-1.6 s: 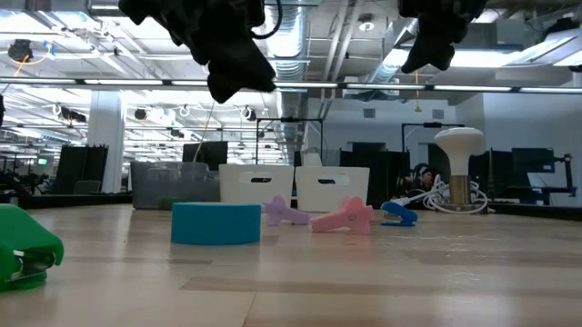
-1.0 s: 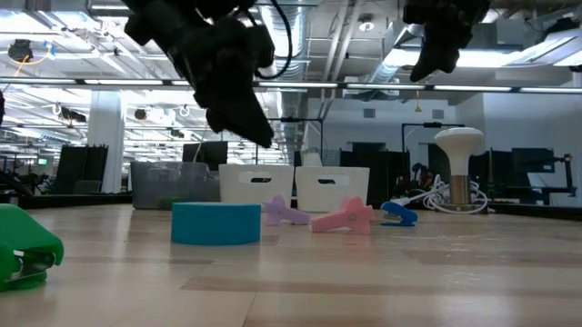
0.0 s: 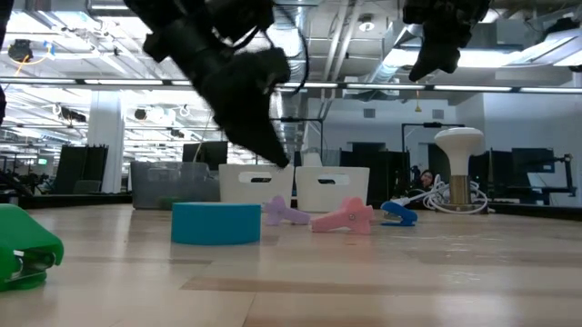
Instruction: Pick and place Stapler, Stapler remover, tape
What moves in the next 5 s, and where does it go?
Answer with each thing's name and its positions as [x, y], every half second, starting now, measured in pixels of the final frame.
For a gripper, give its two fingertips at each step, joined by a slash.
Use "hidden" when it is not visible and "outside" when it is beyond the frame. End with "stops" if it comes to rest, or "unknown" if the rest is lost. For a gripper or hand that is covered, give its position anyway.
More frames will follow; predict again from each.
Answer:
purple flower-shaped stapler: [285, 213] [285, 213] [285, 213] [284, 212] [282, 211] [276, 206] stops
robot's left gripper: [286, 166]/[288, 162] [304, 141]/[309, 130] [301, 178]/[306, 171] [289, 198]/[292, 195] [287, 224]/[291, 224] [287, 225]/[289, 225] [294, 180]/[295, 179] [297, 158]/[305, 152] [270, 170]/[277, 167] [281, 173]/[290, 168] [284, 181]/[293, 177]
robot's right gripper: [411, 80]/[411, 80] [411, 80]/[411, 80] [416, 84]/[416, 84] [416, 84]/[416, 84] [415, 83]/[415, 83] [415, 83]/[415, 83] [419, 83]/[419, 83] [422, 68]/[422, 68] stops

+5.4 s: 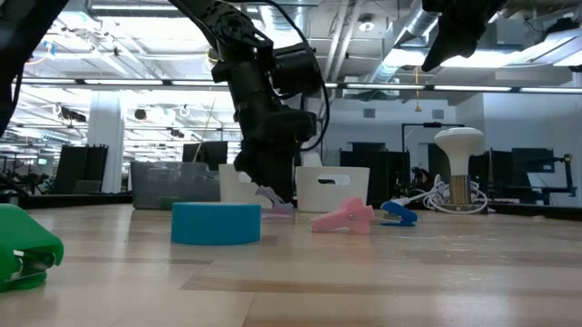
purple flower-shaped stapler: [276, 204] [275, 204] [274, 204] [279, 187] [292, 134] [276, 134] [266, 151] hidden hidden hidden hidden
robot's left gripper: [279, 205]/[288, 201] [280, 205]/[286, 203] [283, 204]/[284, 204] [292, 194]/[292, 193] [299, 111]/[299, 111] [273, 112]/[274, 111] [275, 155]/[276, 155] [272, 178]/[272, 178] [270, 183]/[272, 183] [273, 166]/[280, 164] [298, 62]/[298, 62]

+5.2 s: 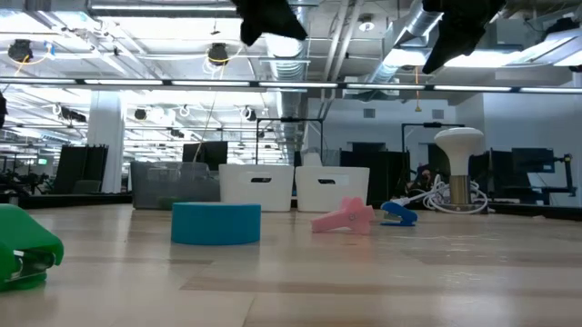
teal tape roll: [216, 223] [216, 223] [216, 223] [216, 223] [216, 223] [216, 223] [220, 224] [217, 219] [217, 206] [258, 158] [291, 90]
robot's left gripper: [303, 38]/[304, 37] [320, 74]/[323, 66] [336, 117]/[346, 103] [288, 126]/[294, 108] [241, 147]/[240, 140] [222, 185]/[218, 178] [205, 215]/[202, 210] [213, 232]/[213, 227] [221, 233]/[222, 232] [260, 180]/[261, 178] [291, 100]/[292, 98]
robot's right gripper: [424, 73]/[424, 73] [425, 73]/[425, 73] [440, 68]/[440, 68] [442, 61]/[442, 61] [441, 61]/[441, 61] stops

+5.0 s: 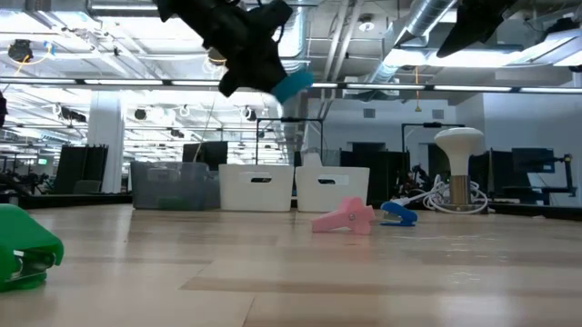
teal tape roll: [293, 85] [300, 83] [321, 104] [320, 150] [323, 173] [326, 179] hidden hidden hidden hidden hidden
robot's left gripper: [292, 96]/[293, 95] [293, 88]/[295, 87] [318, 110]/[320, 109] [317, 157]/[318, 156] [315, 175]/[316, 174] [316, 170]/[324, 167] [335, 140]/[342, 134] [349, 71]/[355, 63] [318, 92]/[322, 80] [306, 167]/[313, 158] [336, 178]/[346, 167]

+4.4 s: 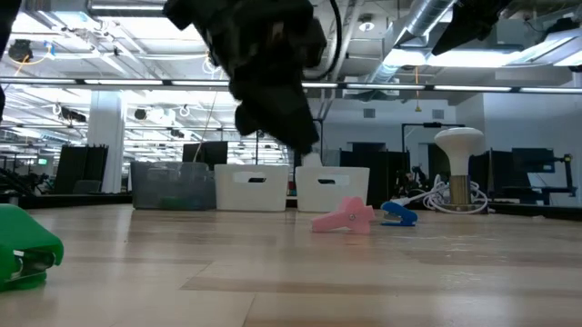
pink flower-shaped stapler: [345, 217] [345, 217] [345, 217] [345, 217] [345, 217] [346, 217] [356, 217] [356, 163] [333, 146] [295, 154] [257, 162]
robot's left gripper: [307, 152]/[313, 141] [336, 176]/[347, 164] [339, 179]/[350, 170] [331, 186]/[343, 179] [334, 198]/[345, 190] [347, 216]/[358, 208] [353, 211]/[354, 210] [360, 176]/[360, 176] [298, 117]/[299, 117] [243, 115]/[243, 115] [255, 154]/[255, 154]

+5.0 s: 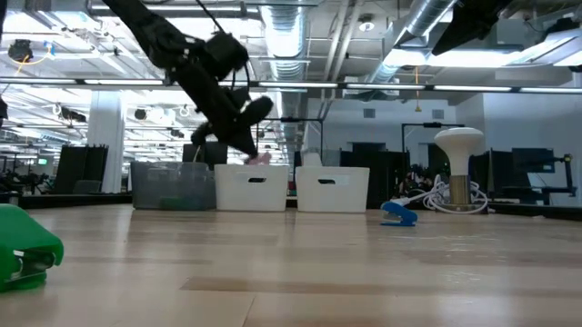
pink flower-shaped stapler: [257, 162] [257, 171] [256, 180] hidden hidden hidden hidden hidden hidden hidden hidden
robot's left gripper: [255, 154]/[255, 154] [254, 179]/[254, 179] [251, 179]/[257, 178] [276, 112]/[282, 108] [311, 55]/[315, 48] [351, 10]/[355, 2] [357, 72]/[359, 69] [343, 87]/[344, 85] [338, 94]/[339, 93] [303, 104]/[303, 104] [243, 88]/[243, 88]
robot's right gripper: [433, 54]/[433, 54] [433, 55]/[433, 55] [433, 55]/[433, 55] [440, 55]/[440, 55] [441, 52]/[441, 52] [440, 51]/[440, 51] [442, 53]/[442, 53] [444, 45]/[444, 45] [464, 50]/[464, 50] [458, 90]/[458, 90] [410, 112]/[410, 112]

